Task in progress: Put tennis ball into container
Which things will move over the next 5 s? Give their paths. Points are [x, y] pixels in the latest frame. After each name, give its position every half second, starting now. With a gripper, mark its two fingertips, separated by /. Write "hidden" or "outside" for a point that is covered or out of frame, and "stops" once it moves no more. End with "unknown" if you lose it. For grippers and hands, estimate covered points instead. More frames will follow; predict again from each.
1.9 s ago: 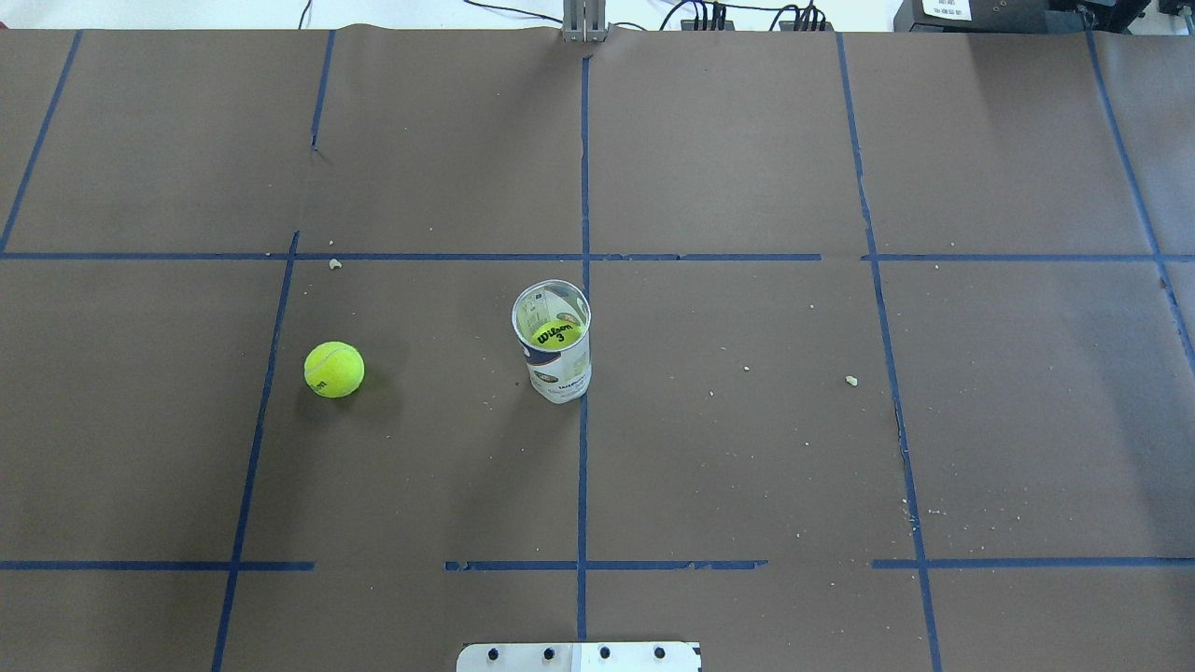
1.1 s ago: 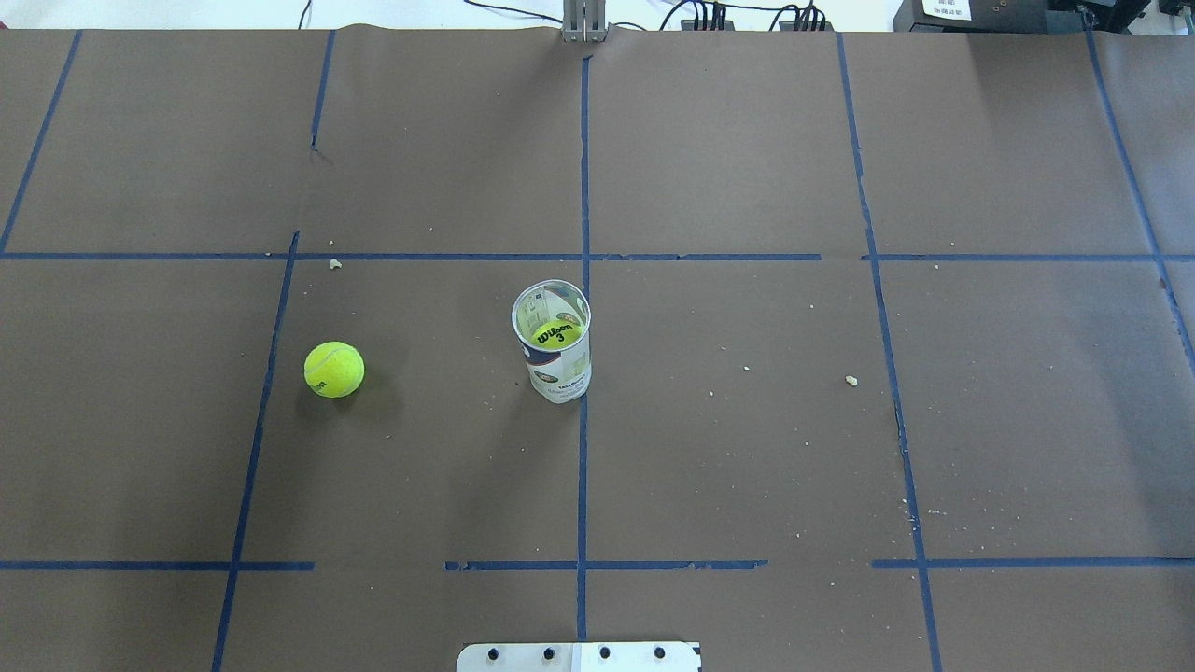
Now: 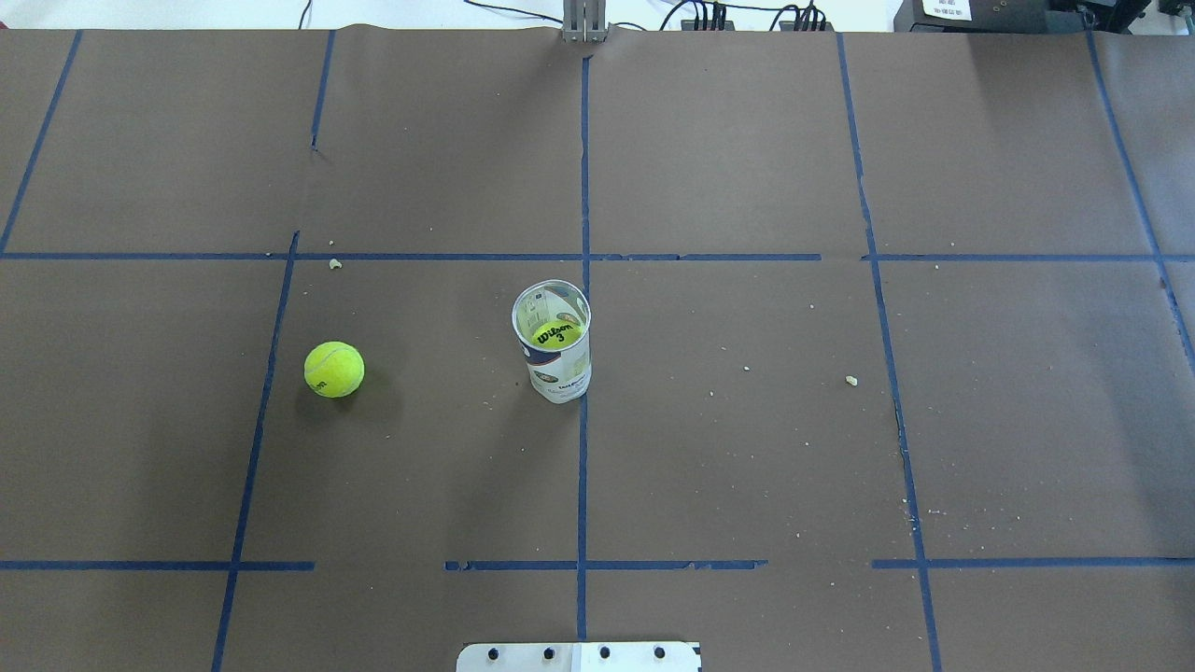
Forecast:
yellow tennis ball: [334, 370] [334, 370] [334, 370] [334, 370] [334, 370] [334, 370] [335, 370] [330, 366] [327, 331] [348, 296] [458, 270]
robot's left gripper: outside [12, 219]/[86, 221] [188, 272]/[261, 266] [281, 319]/[351, 310] [299, 339]/[368, 331] [305, 359]/[373, 352] [309, 364]/[371, 358] [312, 360]/[361, 356] [294, 324]/[351, 316] [334, 292]/[400, 277] [437, 259]/[501, 237]

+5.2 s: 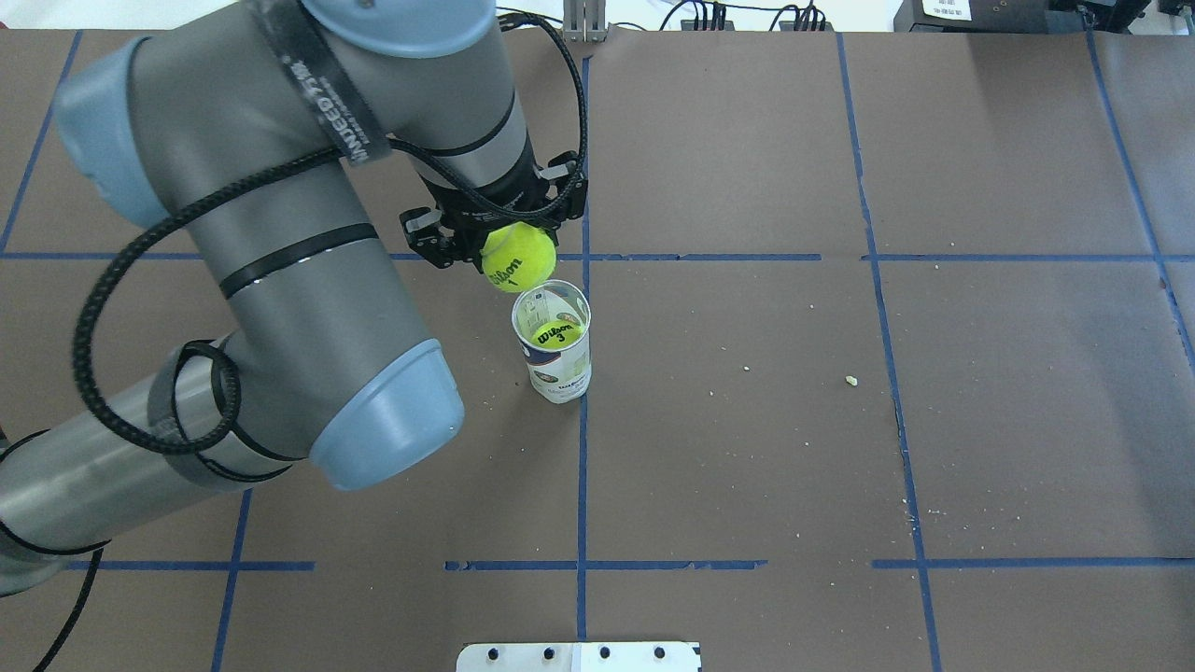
yellow tennis ball: [519, 256] [545, 285] [549, 306] [551, 324] stops
robot's left gripper: [479, 261]/[542, 238] [514, 297]/[575, 276] [514, 306]/[573, 285] [501, 306]/[586, 278] [473, 311]/[562, 285] [338, 242]/[431, 235] [101, 146]/[194, 162] outside outside outside outside

